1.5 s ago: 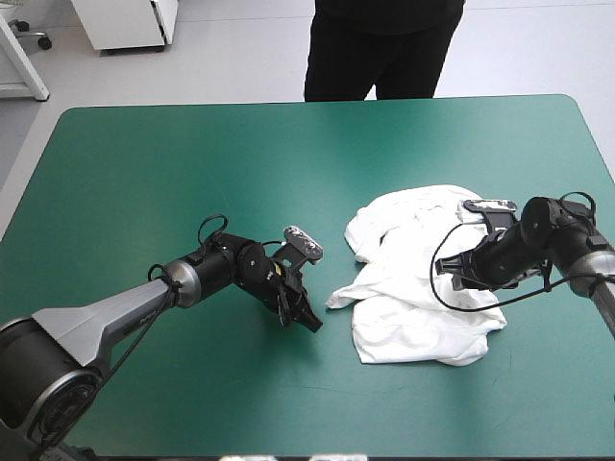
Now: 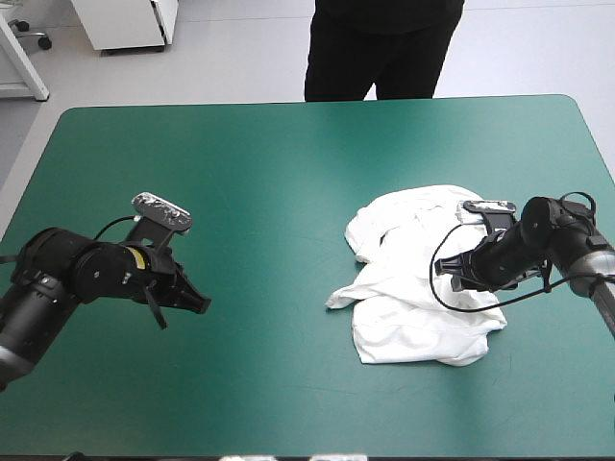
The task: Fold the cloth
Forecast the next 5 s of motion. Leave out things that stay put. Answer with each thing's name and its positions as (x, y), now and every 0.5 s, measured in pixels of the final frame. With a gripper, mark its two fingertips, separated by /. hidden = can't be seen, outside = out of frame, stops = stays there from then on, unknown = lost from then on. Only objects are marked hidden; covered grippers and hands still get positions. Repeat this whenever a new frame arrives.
white T-shirt: (421, 277) (421, 277) (421, 277) (419, 278) (411, 282) (348, 315) (328, 322) (314, 327) stops
left gripper: (177, 266)/(182, 272) (168, 275)/(174, 281) (160, 284)/(166, 290) (154, 291)/(160, 297) (154, 291)/(160, 297) (154, 291)/(160, 297) (153, 289)/(163, 299) (159, 285)/(170, 301) (187, 277)/(188, 301) (213, 272)/(210, 302) (226, 285)/(226, 314)
right gripper: (457, 284)/(478, 286) (445, 273)/(468, 273) (433, 262)/(457, 259) (423, 254)/(446, 249) (419, 254)/(428, 252) (346, 281)/(353, 278) (320, 293)/(338, 283) (312, 298)/(338, 289) (358, 281)/(377, 298) (409, 276)/(423, 311) (430, 280)/(445, 318)

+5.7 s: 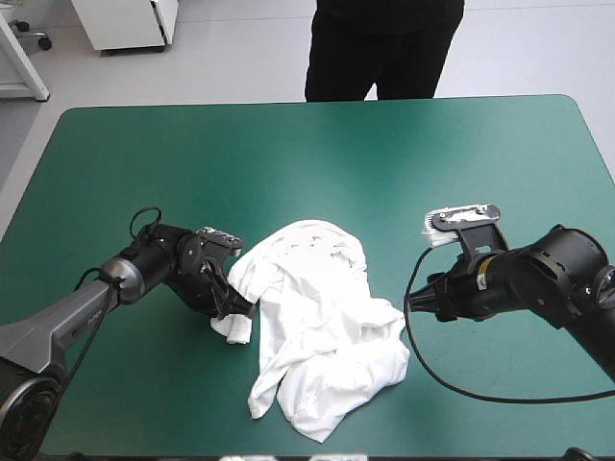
white T-shirt: (314, 327) (314, 327) (314, 327) (314, 327) (315, 314) (323, 257) (332, 201) (342, 176) (356, 249) (368, 277) (374, 277)
left gripper: (227, 308)/(224, 316) (227, 308)/(224, 316) (227, 308)/(224, 316) (227, 308)/(224, 316) (214, 286)/(212, 294) (156, 183)/(157, 188) (98, 80)/(102, 83) (65, 11)/(72, 14) (146, 88)/(153, 95) (230, 161)/(235, 166) (251, 176)/(255, 183)
right gripper: (430, 279)/(445, 318) (394, 296)/(406, 328) (391, 320)/(401, 341) (389, 343)/(397, 355) (403, 337)/(409, 340) (480, 220)/(483, 224) (556, 102)/(558, 107) (603, 24)/(605, 30) (529, 107)/(535, 113) (476, 179)/(482, 182) (475, 189)/(487, 191)

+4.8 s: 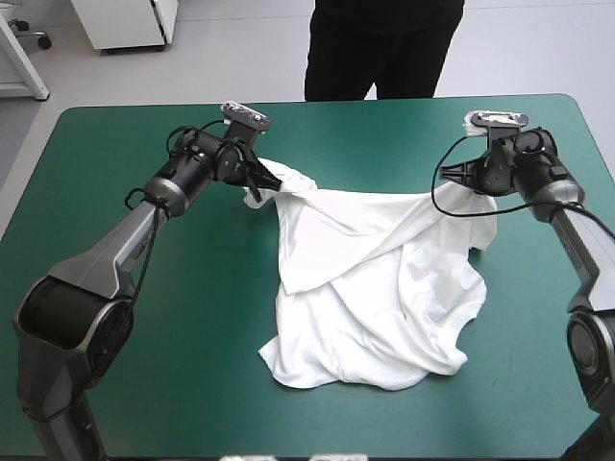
left gripper: (256, 175)/(258, 180) (245, 177)/(251, 188) (234, 180)/(243, 196) (237, 223)/(246, 242) (244, 275)/(252, 295) (251, 327)/(258, 349) (261, 347)/(273, 373) (269, 355)/(277, 371) (266, 356)/(271, 363) stops
right gripper: (475, 188)/(481, 190) (475, 189)/(493, 192) (475, 190)/(504, 194) (478, 191)/(510, 195) (482, 193)/(514, 197) (486, 195)/(518, 199) (487, 195)/(519, 199) (488, 195)/(520, 199) (490, 198)/(520, 202) (485, 223)/(512, 226) (475, 260)/(499, 262)

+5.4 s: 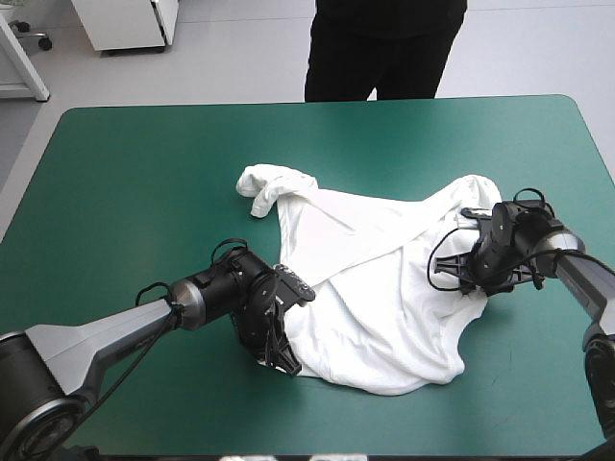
white T-shirt: (375, 278) (374, 269) (383, 224) (371, 203) (359, 182) (349, 183) (341, 216) (333, 248) (330, 259) stops
left gripper: (263, 355)/(268, 362) (276, 302)/(281, 309) (211, 160)/(217, 168) (141, 98)/(147, 103) (70, 36)/(77, 38) (77, 7)/(84, 9) (194, 24)/(200, 30) (244, 92)/(248, 98) (260, 127)/(272, 138) (237, 136)/(253, 151) (195, 146)/(211, 162)
right gripper: (466, 291)/(488, 293) (462, 272)/(469, 274) (492, 174)/(497, 178) (539, 107)/(543, 109) (587, 40)/(588, 40) (577, 11)/(578, 12) (484, 39)/(489, 42) (432, 96)/(438, 98) (410, 133)/(431, 135) (425, 159)/(455, 161) (454, 186)/(487, 190)

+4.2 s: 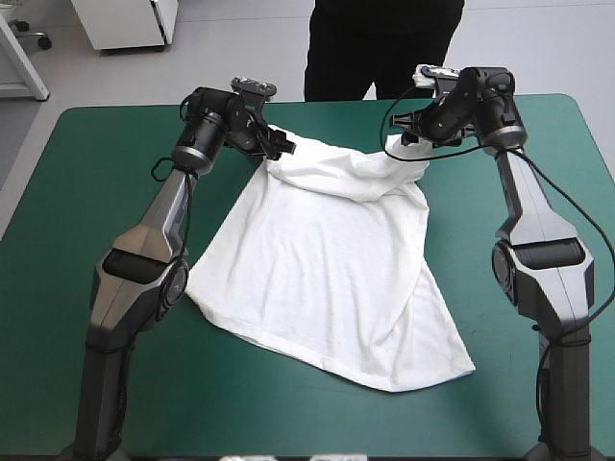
left gripper: (263, 131)/(280, 145) (221, 140)/(238, 155) (181, 151)/(197, 167) (183, 203)/(198, 221) (185, 255)/(199, 274) (188, 277)/(199, 293) (192, 281)/(199, 293) (196, 285)/(200, 292) (197, 286)/(200, 292) (198, 286)/(201, 292) (201, 279)/(204, 285)
right gripper: (406, 141)/(435, 143) (436, 169)/(467, 172) (465, 197)/(498, 200) (475, 218)/(507, 222) (486, 240)/(516, 244) (484, 261)/(513, 264) (474, 281)/(503, 282) (463, 301)/(492, 301) (450, 341)/(481, 339) (449, 368)/(476, 367) (447, 346)/(466, 346)

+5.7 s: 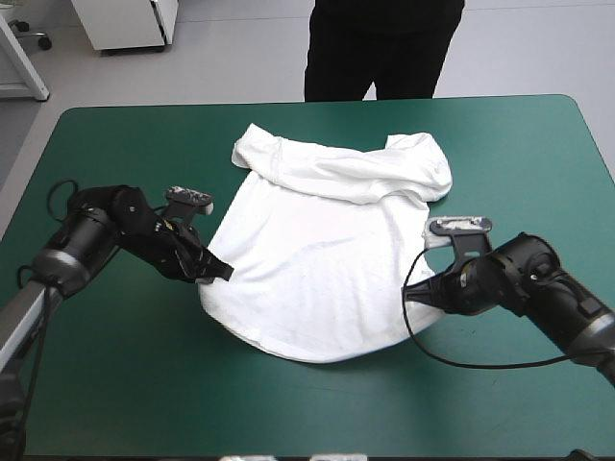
white T-shirt: (330, 244) (325, 209) (309, 183) (334, 150) (299, 175) (306, 121) (317, 94) (315, 133) (316, 176) (319, 206) (321, 248)
left gripper: (206, 266)/(209, 273) (171, 159)/(175, 166) (103, 21)/(110, 29) (41, 0)/(48, 0) (73, 0)/(81, 0) (131, 0)/(139, 0) (179, 0)/(186, 0) (221, 72)/(226, 75) (223, 179)/(227, 185) (207, 275)/(210, 281) (183, 350)/(185, 356)
right gripper: (444, 303)/(450, 304) (489, 153)/(495, 157) (561, 19)/(568, 26) (613, 0)/(613, 0) (555, 0)/(562, 0) (512, 0)/(520, 0) (479, 0)/(486, 0) (443, 78)/(449, 80) (432, 183)/(438, 186) (430, 268)/(435, 272) (453, 339)/(458, 343)

